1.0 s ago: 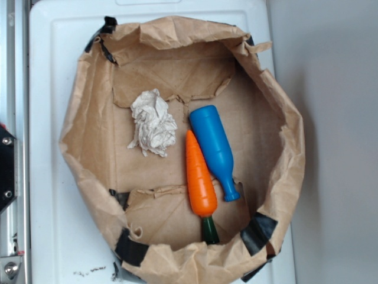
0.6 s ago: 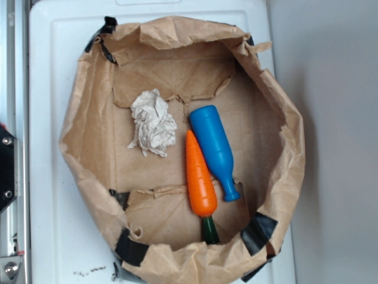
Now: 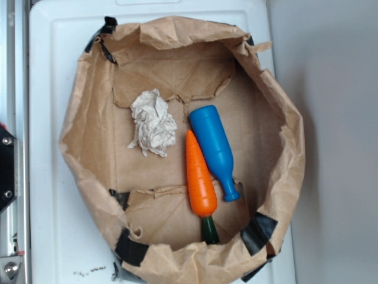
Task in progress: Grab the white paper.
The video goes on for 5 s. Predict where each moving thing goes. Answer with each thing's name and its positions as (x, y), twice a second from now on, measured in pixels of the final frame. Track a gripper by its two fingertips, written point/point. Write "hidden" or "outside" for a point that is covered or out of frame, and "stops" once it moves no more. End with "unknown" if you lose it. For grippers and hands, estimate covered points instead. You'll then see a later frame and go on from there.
robot's right gripper: outside outside (122, 104)/(123, 178) (201, 88)/(202, 150) (199, 93)/(199, 153) (181, 97)/(178, 152) (166, 113)/(160, 169) (140, 118)/(133, 174) (136, 128)/(129, 179) (147, 142)/(144, 174) (138, 151)/(134, 176)

